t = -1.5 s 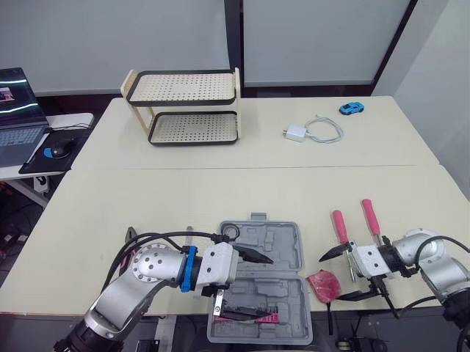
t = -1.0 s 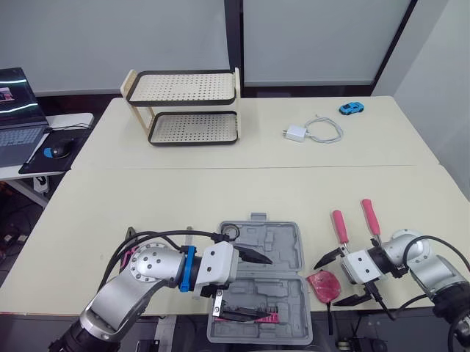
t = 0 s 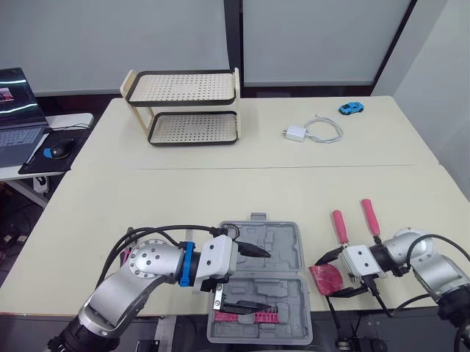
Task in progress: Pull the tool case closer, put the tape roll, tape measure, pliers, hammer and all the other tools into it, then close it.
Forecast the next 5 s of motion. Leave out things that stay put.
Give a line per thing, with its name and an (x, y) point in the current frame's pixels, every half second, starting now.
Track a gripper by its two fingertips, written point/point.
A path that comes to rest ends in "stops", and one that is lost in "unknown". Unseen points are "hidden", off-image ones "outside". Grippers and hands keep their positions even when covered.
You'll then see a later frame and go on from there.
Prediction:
pink tape measure: (326, 279) (319, 263) (311, 246) (304, 244) (296, 242) (289, 240) stops
left gripper: (271, 256)/(272, 307) (256, 245)/(261, 292) (240, 235)/(250, 277) (238, 233)/(249, 274) (236, 230)/(247, 270) (233, 230)/(246, 269) (231, 234)/(245, 273) (232, 233)/(246, 273) (234, 231)/(247, 271) stops
right gripper: (314, 266)/(328, 296) (309, 249)/(316, 279) (305, 231)/(305, 262) (297, 229)/(297, 259) (289, 227)/(290, 256) (282, 225)/(283, 253) stops

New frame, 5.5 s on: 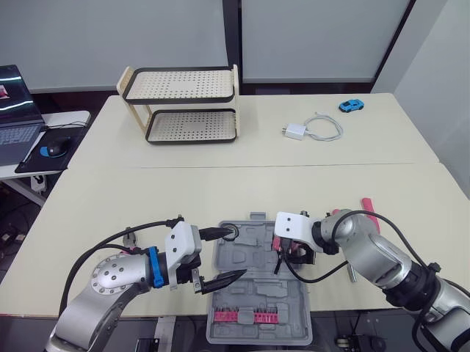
right gripper: (283, 226)/(279, 255) (282, 226)/(278, 254) (281, 224)/(280, 252) (279, 225)/(282, 252) (278, 223)/(282, 253) (272, 220)/(271, 254) (274, 228)/(273, 243) (278, 230)/(277, 237) (280, 229)/(279, 237) stops

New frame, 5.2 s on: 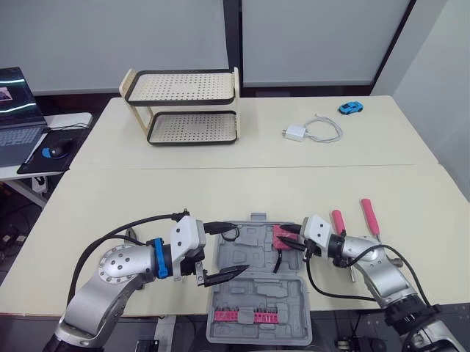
left gripper: (239, 226)/(250, 265) (238, 228)/(249, 268) (237, 227)/(248, 267) (176, 218)/(192, 249) (62, 235)/(93, 249) (29, 238)/(62, 246) (40, 237)/(66, 247) (28, 262)/(58, 267) (8, 301)/(46, 298) (22, 303)/(64, 297) (76, 277)/(115, 271)
right gripper: (279, 227)/(277, 237) (280, 229)/(277, 239) (280, 229)/(277, 238) (314, 213)/(303, 242) (409, 222)/(387, 241) (443, 215)/(416, 232) (424, 211)/(405, 232) (364, 206)/(356, 237) (282, 196)/(286, 238) (252, 189)/(258, 233) (253, 187)/(258, 230)

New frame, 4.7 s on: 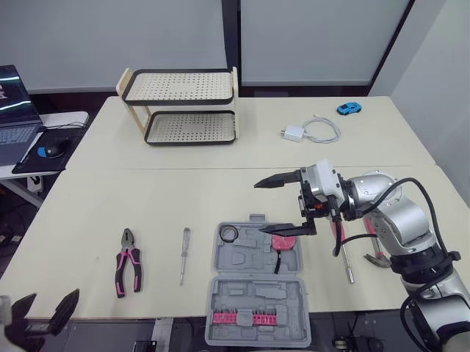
black and pink pliers: (130, 263) (130, 263) (130, 263) (128, 263) (126, 260) (123, 256) (121, 252) (163, 233) (224, 248) (241, 245) (247, 243)
left gripper: (37, 293)/(79, 289) (103, 265)/(139, 259) (112, 267)/(141, 254) (117, 260)/(146, 255) (118, 254)/(144, 252) (119, 247)/(141, 249) (120, 241)/(139, 246) (167, 224)/(175, 241) (226, 238)/(228, 257) (242, 235)/(246, 254) (250, 233)/(253, 250)
right gripper: (253, 186)/(258, 230) (253, 187)/(257, 230) (256, 182)/(256, 223) (258, 180)/(259, 220) (261, 183)/(262, 224) (264, 187)/(265, 228) (267, 191)/(267, 232) (275, 196)/(275, 238) (272, 208)/(272, 248) (264, 214)/(262, 253) (260, 216)/(257, 252)

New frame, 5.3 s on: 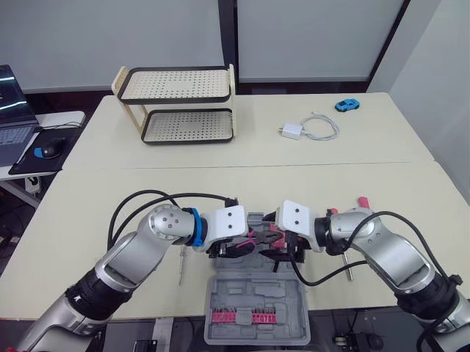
black and pink pliers: (248, 241) (252, 241) (248, 243) (246, 243) (247, 238) (250, 243) (252, 250) (253, 254) (249, 254) stops
left gripper: (251, 231)/(255, 248) (254, 231)/(258, 248) (251, 233)/(254, 251) (250, 233)/(253, 252) (231, 214)/(233, 254) (201, 227)/(202, 272) (182, 232)/(183, 280) (176, 234)/(177, 282) (178, 235)/(178, 283) stops
right gripper: (261, 219)/(258, 252) (256, 227)/(256, 251) (257, 233)/(257, 248) (256, 234)/(256, 248) (261, 230)/(260, 243) (264, 235)/(264, 248) (267, 242)/(266, 255) (267, 247)/(267, 260) (263, 247)/(262, 260) (261, 247)/(260, 260) (259, 248)/(258, 261)

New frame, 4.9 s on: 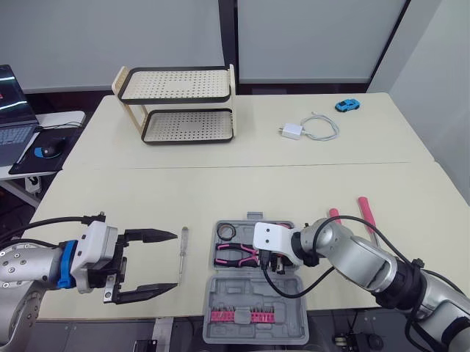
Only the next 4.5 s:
left gripper: (178, 237)/(178, 284) (181, 237)/(180, 284) (184, 236)/(182, 285) (187, 236)/(184, 285) (186, 235)/(185, 283) (173, 231)/(175, 275) (135, 228)/(142, 264) (97, 231)/(109, 261) (95, 232)/(105, 258) (127, 247)/(129, 259)
right gripper: (260, 248)/(259, 262) (254, 247)/(254, 258) (248, 247)/(248, 255) (242, 246)/(242, 252) (245, 249)/(246, 254) (267, 240)/(266, 254) (342, 219)/(337, 247) (421, 209)/(412, 239) (421, 208)/(411, 237) (370, 235)/(366, 247)

